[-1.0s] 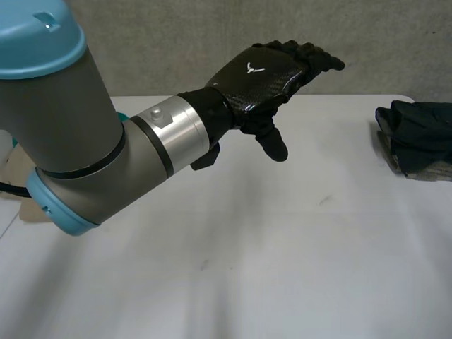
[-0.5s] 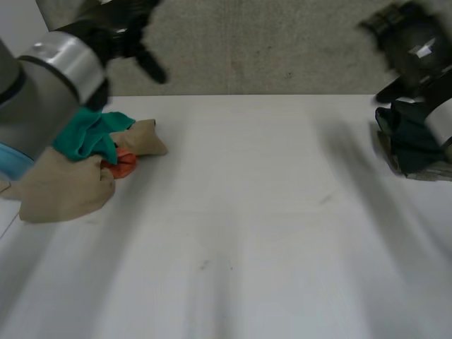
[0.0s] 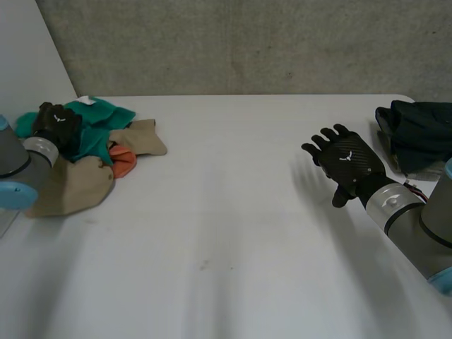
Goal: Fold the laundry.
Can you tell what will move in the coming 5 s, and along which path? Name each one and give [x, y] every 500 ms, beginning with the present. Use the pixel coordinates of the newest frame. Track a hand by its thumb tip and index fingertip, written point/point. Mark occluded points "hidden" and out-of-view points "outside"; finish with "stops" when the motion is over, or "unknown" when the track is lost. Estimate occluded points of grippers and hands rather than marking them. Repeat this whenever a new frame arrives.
green towel: [79, 130] [159, 18] [280, 206] [278, 204] [281, 206] [284, 206] [292, 208] [305, 219] [300, 233] stops
tan garment: [76, 173] [88, 145] [97, 173] [102, 170] [95, 165] [84, 153] [96, 159] [91, 161] [94, 160] [94, 159] [83, 155]
left robot hand: [74, 153]/[81, 118] [127, 11]/[145, 0] [247, 188]/[271, 124] [143, 216]/[156, 160] [113, 198]/[115, 155] [67, 144]/[64, 97] [109, 155]/[109, 90] [206, 210]/[224, 147] [171, 189]/[179, 137] [98, 164]/[104, 123] [61, 134]/[63, 83]
right robot hand: [337, 204]/[303, 146] [362, 182]/[337, 117] [374, 179]/[358, 112] [312, 227]/[285, 173] [305, 220]/[287, 186] [313, 216]/[294, 180] [323, 199]/[304, 166] [331, 161]/[315, 140] [346, 186]/[330, 153] [356, 227]/[325, 167] [348, 228]/[315, 171]

